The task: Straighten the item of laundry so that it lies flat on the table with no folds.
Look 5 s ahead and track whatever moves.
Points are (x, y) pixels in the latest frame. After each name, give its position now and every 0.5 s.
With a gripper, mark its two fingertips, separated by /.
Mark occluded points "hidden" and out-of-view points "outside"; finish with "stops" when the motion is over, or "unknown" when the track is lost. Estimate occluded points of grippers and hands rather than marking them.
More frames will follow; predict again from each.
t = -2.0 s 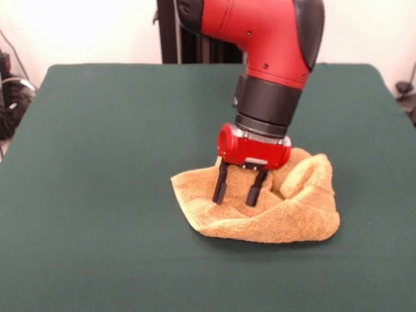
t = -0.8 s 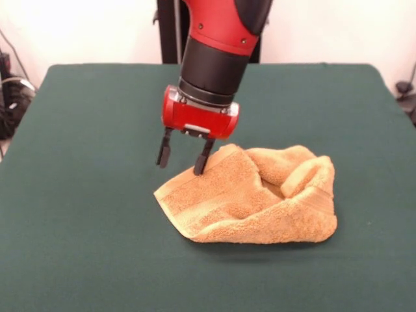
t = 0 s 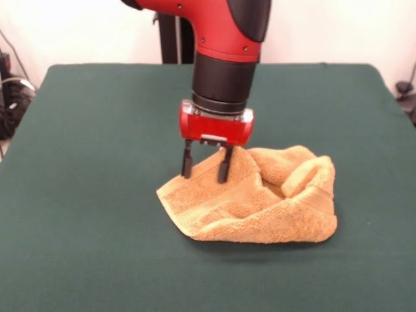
orange towel: (259, 198) (260, 198) (260, 197) (257, 199) (251, 197) (235, 192) (211, 188) (188, 186) (191, 185) (193, 182) (192, 173)
gripper: (220, 181)/(194, 177) (240, 190)/(213, 187) (238, 194)/(212, 188) (228, 205)/(205, 194) (214, 198)/(193, 182) (180, 190)/(161, 172) (129, 187)/(112, 170) (126, 174)/(110, 157) (133, 171)/(116, 154) (138, 165)/(121, 148) (147, 148)/(132, 132)

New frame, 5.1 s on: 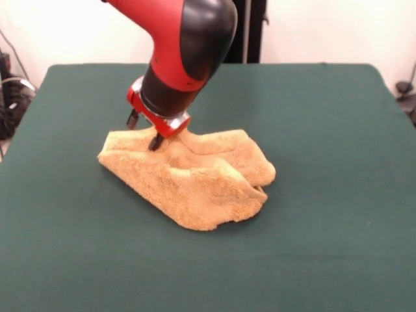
orange towel: (192, 172) (188, 161) (186, 159) (186, 159) (187, 159) (188, 159) (189, 161) (183, 172) (178, 181) stops
gripper: (147, 147)/(132, 131) (150, 134)/(136, 118) (147, 130)/(133, 115) (148, 133)/(134, 119) (163, 134)/(147, 122) (180, 132)/(162, 120) (178, 150)/(160, 138) (174, 164)/(155, 152) (154, 174)/(131, 160) (145, 178)/(120, 162) (140, 183)/(115, 168)

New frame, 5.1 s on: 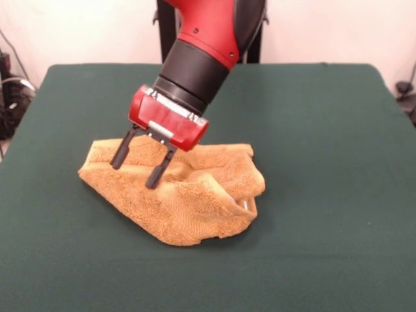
orange towel: (177, 183) (186, 181) (189, 185) (186, 190) (184, 190) (184, 186) stops
gripper: (144, 184)/(119, 169) (177, 179)/(154, 166) (187, 196)/(163, 182) (187, 218)/(164, 204) (166, 221)/(143, 206) (186, 166)/(168, 150) (194, 124)/(179, 109) (173, 149)/(158, 133) (201, 134)/(185, 119) (226, 122)/(208, 108) (218, 139)/(200, 125)

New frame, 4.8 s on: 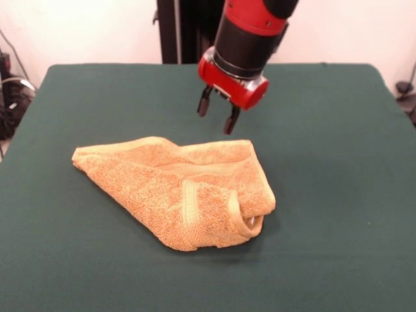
orange towel: (185, 185) (185, 185) (185, 185) (185, 185) (185, 185) (185, 185) (186, 184) (188, 179) (194, 166) (201, 149) (204, 141)
gripper: (222, 131)/(204, 117) (212, 149)/(193, 135) (210, 168)/(192, 154) (211, 171)/(194, 156) (212, 170)/(198, 153) (213, 167)/(201, 149) (213, 166)/(200, 149) (212, 160)/(200, 144) (214, 141)/(204, 125) (218, 123)/(209, 107) (224, 113)/(215, 98)

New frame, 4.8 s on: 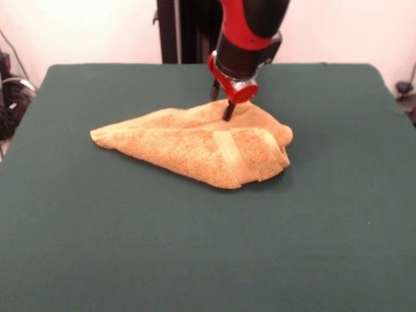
gripper: (223, 117)/(213, 102) (222, 115)/(212, 101) (234, 109)/(222, 95) (252, 100)/(237, 86) (242, 138)/(225, 122) (246, 181)/(226, 166) (247, 237)/(223, 221) (253, 250)/(228, 235) (289, 216)/(261, 199) (317, 168)/(291, 151) (339, 126)/(318, 110)

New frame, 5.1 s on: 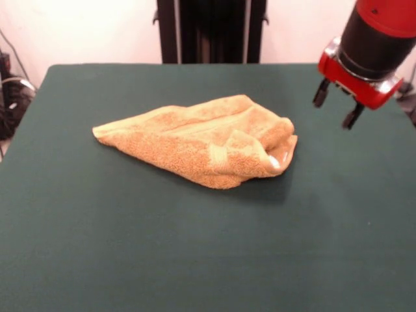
orange towel: (206, 140) (206, 140) (206, 140) (206, 140) (206, 140) (206, 141) (207, 144) (207, 145) (199, 140) (186, 151) (178, 185)
gripper: (342, 125)/(321, 108) (326, 121)/(307, 103) (282, 126)/(264, 108) (259, 145)/(241, 127) (236, 159)/(221, 142) (235, 165)/(220, 148) (233, 177)/(220, 164) (221, 169)/(221, 169) (211, 139)/(211, 139) (183, 130)/(183, 130) (171, 210)/(171, 210)

